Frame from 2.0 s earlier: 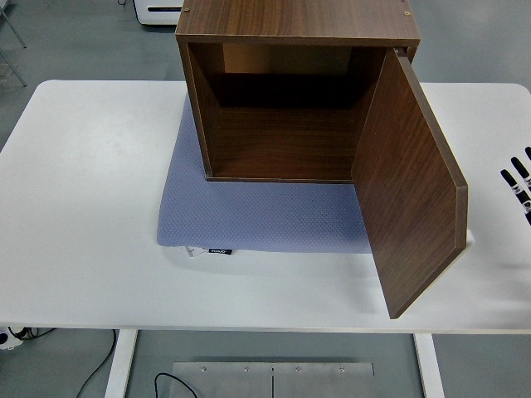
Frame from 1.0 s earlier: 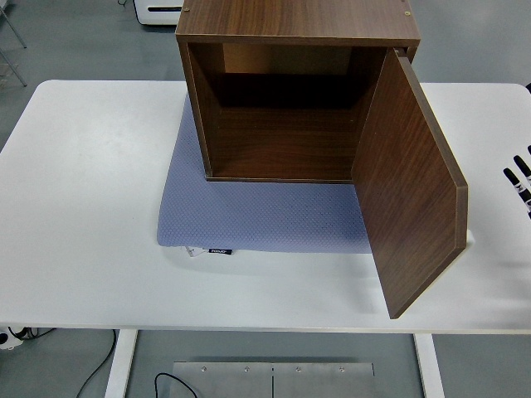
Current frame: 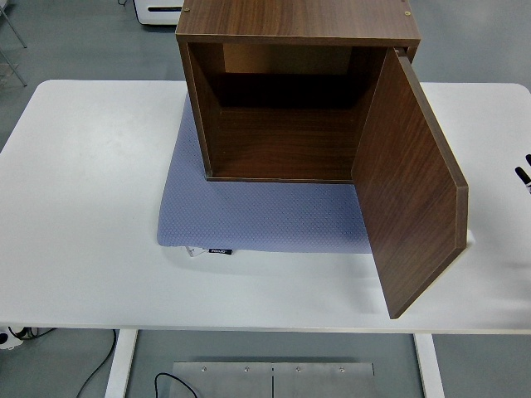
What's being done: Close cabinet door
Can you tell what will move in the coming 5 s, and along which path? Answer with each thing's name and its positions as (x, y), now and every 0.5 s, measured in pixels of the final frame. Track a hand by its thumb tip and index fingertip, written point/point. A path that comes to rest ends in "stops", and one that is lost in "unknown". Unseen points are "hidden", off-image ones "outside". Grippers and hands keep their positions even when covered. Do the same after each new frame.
brown wooden cabinet door with white handle: (408, 177) (408, 177) (408, 177) (408, 177) (408, 177) (408, 177) (408, 177) (408, 177) (407, 178) (387, 179) (359, 177)
black and white robot hand: (529, 181)/(529, 140) (529, 182)/(529, 142) (529, 183)/(529, 143) (513, 190)/(511, 150) (497, 199)/(493, 160) (478, 213)/(470, 171) (459, 230)/(444, 184) (443, 243)/(421, 196) (434, 245)/(410, 199) (416, 245)/(391, 197) (390, 246)/(366, 197)

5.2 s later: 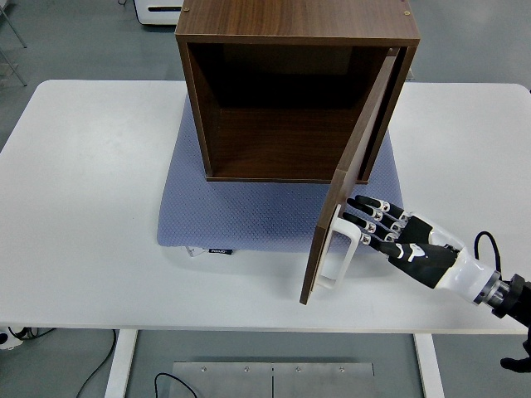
brown wooden cabinet door with white handle: (349, 175) (335, 168) (322, 160) (314, 152) (309, 146) (305, 140) (302, 135) (301, 134) (300, 133) (298, 126) (296, 120)
black and white robot hand: (380, 246)/(356, 197) (368, 242)/(344, 192) (353, 241)/(329, 191) (346, 232)/(323, 180) (338, 222)/(316, 170) (334, 211)/(313, 160) (329, 200)/(308, 148) (314, 204)/(292, 152) (297, 210)/(274, 157) (293, 189)/(270, 136) (291, 166)/(269, 111)

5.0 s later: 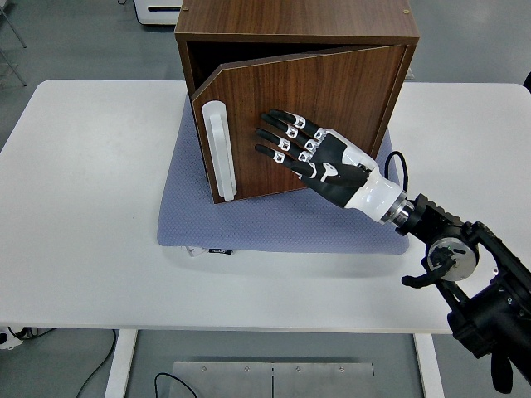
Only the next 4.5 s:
brown wooden cabinet door with white handle: (296, 120) (295, 116) (295, 113) stops
black and white robot hand: (291, 166)/(269, 111) (290, 146)/(269, 90) (284, 136)/(264, 82) (280, 124)/(264, 75) (282, 118)/(270, 74) (297, 139)/(278, 86) (347, 153)/(330, 99) (400, 163)/(387, 110) (450, 169)/(442, 122) (490, 180)/(486, 141)

